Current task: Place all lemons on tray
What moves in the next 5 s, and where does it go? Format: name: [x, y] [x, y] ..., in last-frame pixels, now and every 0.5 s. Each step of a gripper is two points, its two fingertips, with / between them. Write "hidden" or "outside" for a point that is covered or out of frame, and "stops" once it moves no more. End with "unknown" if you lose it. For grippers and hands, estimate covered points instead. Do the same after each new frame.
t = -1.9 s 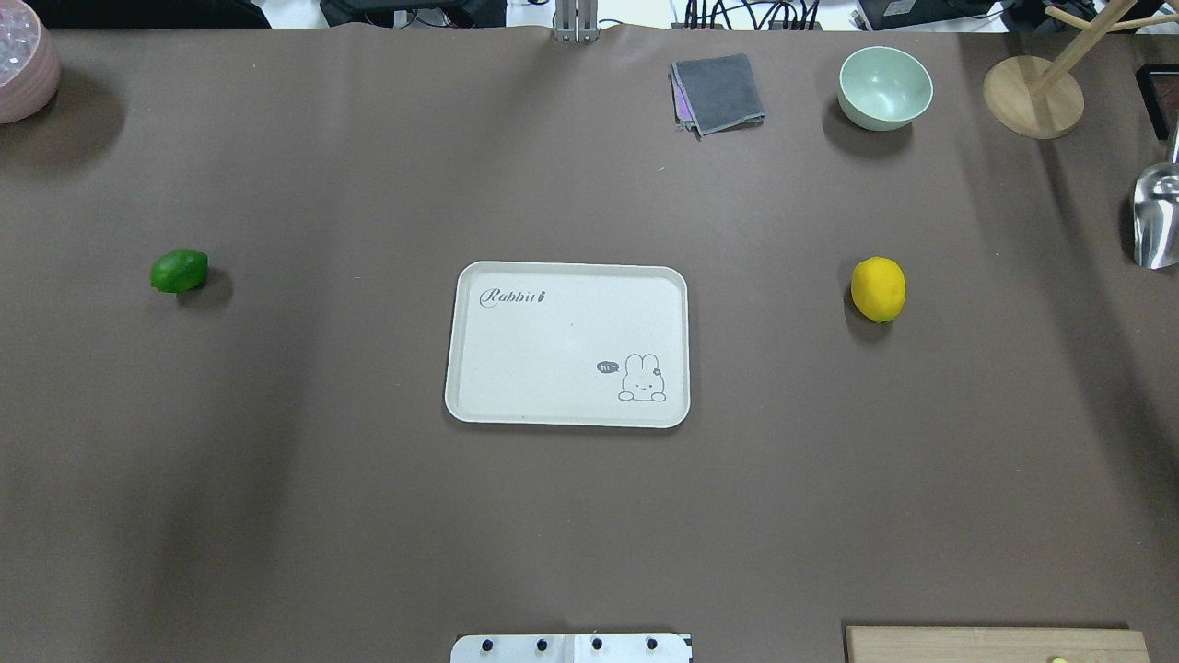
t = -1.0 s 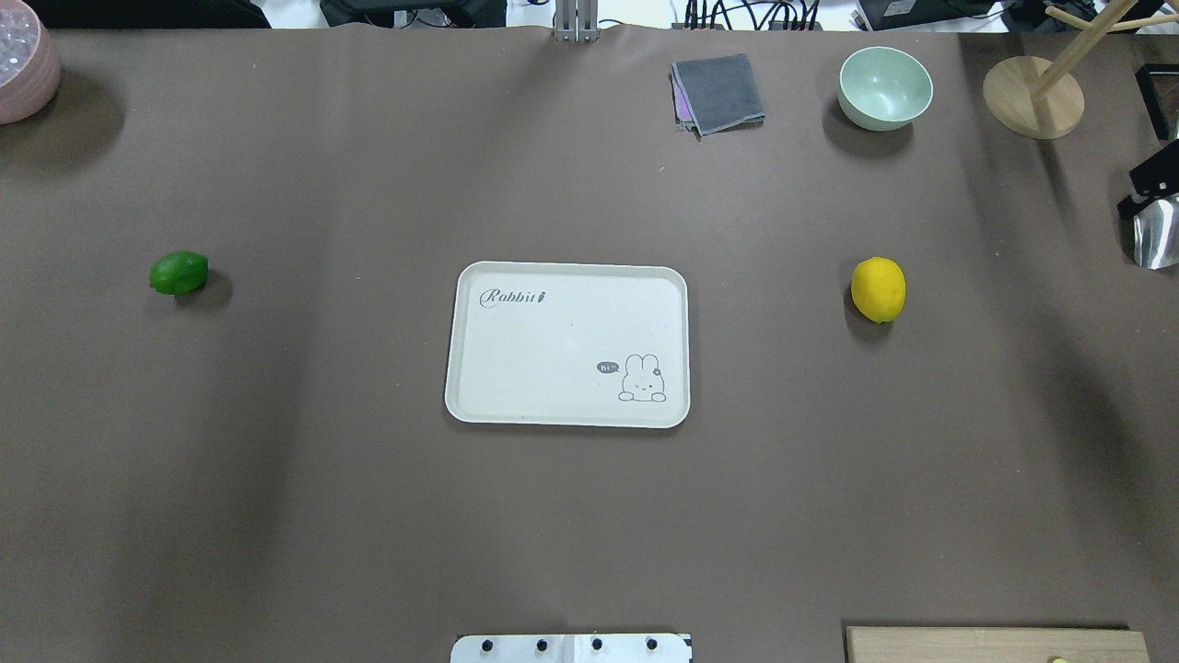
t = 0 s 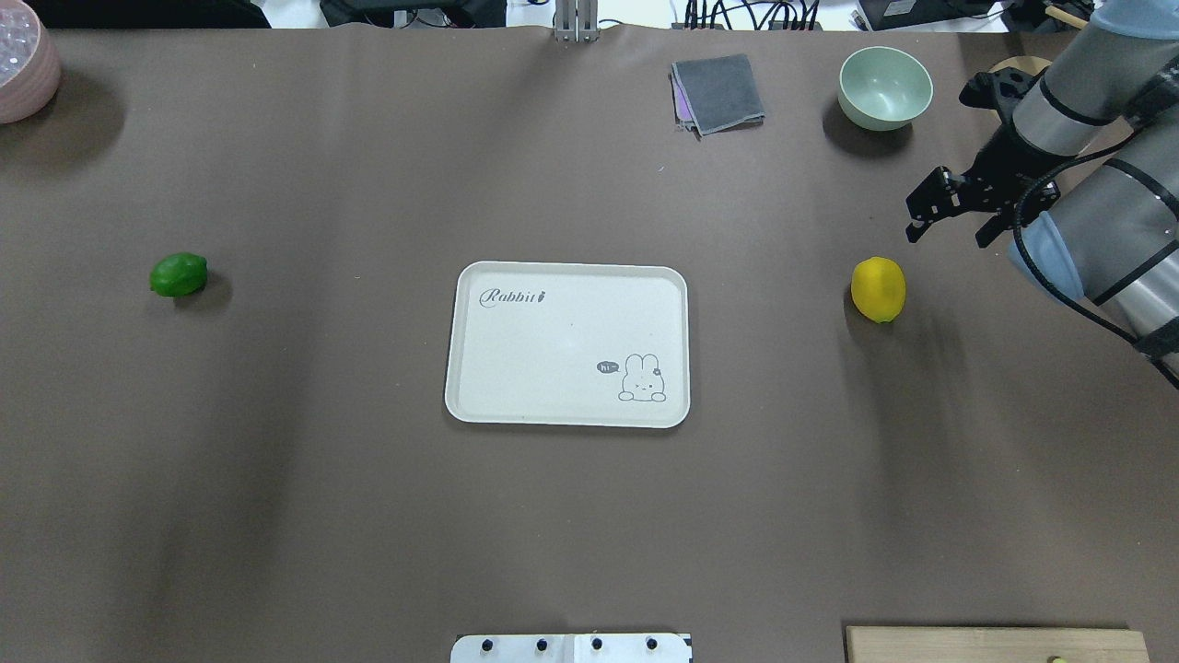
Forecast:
yellow lemon: [879, 289] [879, 289] [879, 289] [877, 289] [847, 268] [776, 266] [694, 298] [660, 327] [651, 332] stops
robot's right gripper: [910, 238]/[974, 242] [868, 260]/[930, 263] [845, 288]/[904, 289] [848, 297]/[898, 296] [843, 279]/[884, 280] [755, 257]/[797, 259] [668, 304]/[711, 304] [637, 337]/[681, 336] [629, 334]/[678, 331] [634, 300]/[697, 299] [663, 259]/[725, 261]

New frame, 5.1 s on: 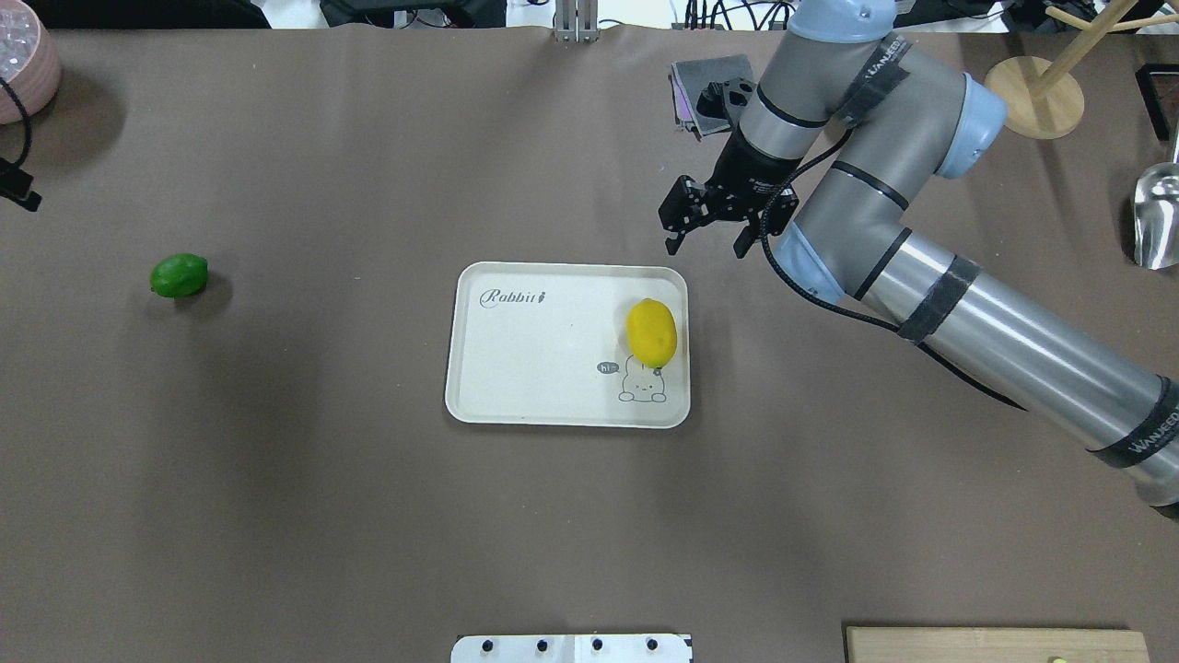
green lemon: [179, 274] [179, 274] [179, 274] [179, 274] [197, 287] [196, 286] [197, 287] [194, 285] [204, 264] [226, 230] [340, 249]
robot's left gripper: outside/[24, 203] [81, 206]/[145, 229] [126, 240]/[183, 266] [154, 269]/[203, 300] [153, 276]/[198, 309] [145, 270]/[191, 304] [154, 260]/[199, 295] [158, 260]/[202, 294] [171, 273]/[196, 288] [182, 230]/[210, 240] [318, 245]/[351, 250]
robot's right gripper: [671, 252]/[733, 254] [733, 229]/[795, 234] [803, 210]/[863, 214] [884, 170]/[945, 182] [943, 152]/[1005, 168] [966, 145]/[1022, 162] [1011, 152]/[1059, 161] [1074, 168]/[1138, 172] [1126, 206]/outside outside outside

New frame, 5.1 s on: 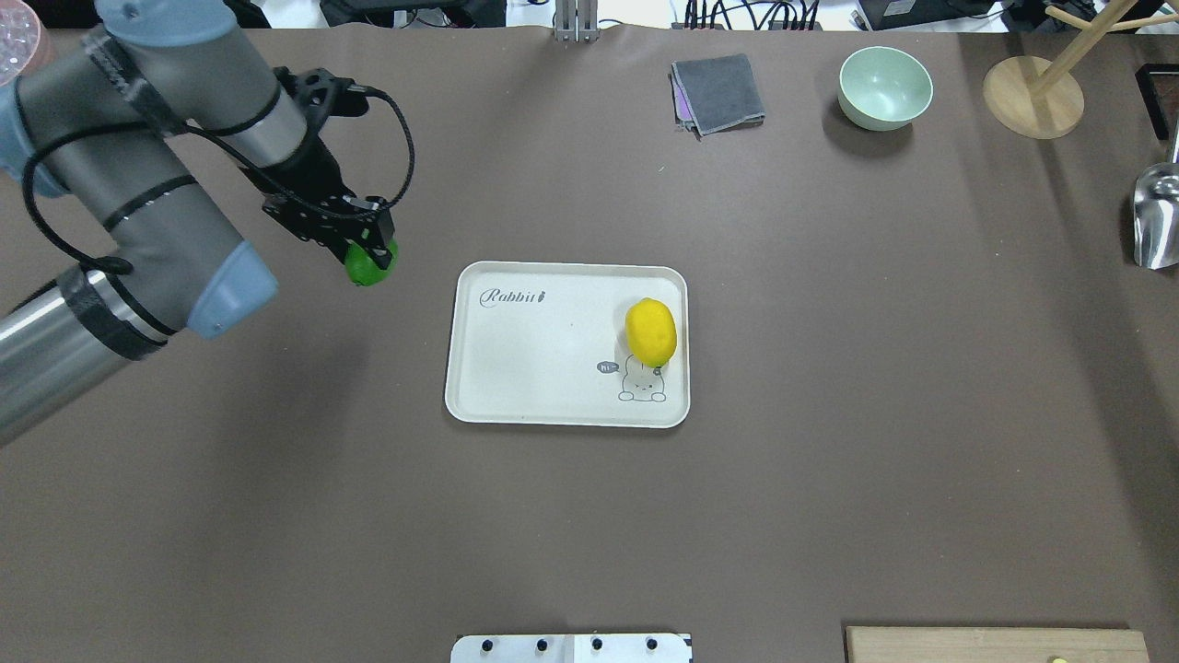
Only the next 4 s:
green lemon: [370, 258] [471, 295] [511, 318] [515, 321] [512, 319] [503, 315] stops
robot's left gripper: [351, 258]/[384, 263] [458, 297]/[491, 300] [457, 299]/[507, 302] [394, 242]/[457, 241] [165, 127]/[233, 127] outside/[40, 146] outside outside outside

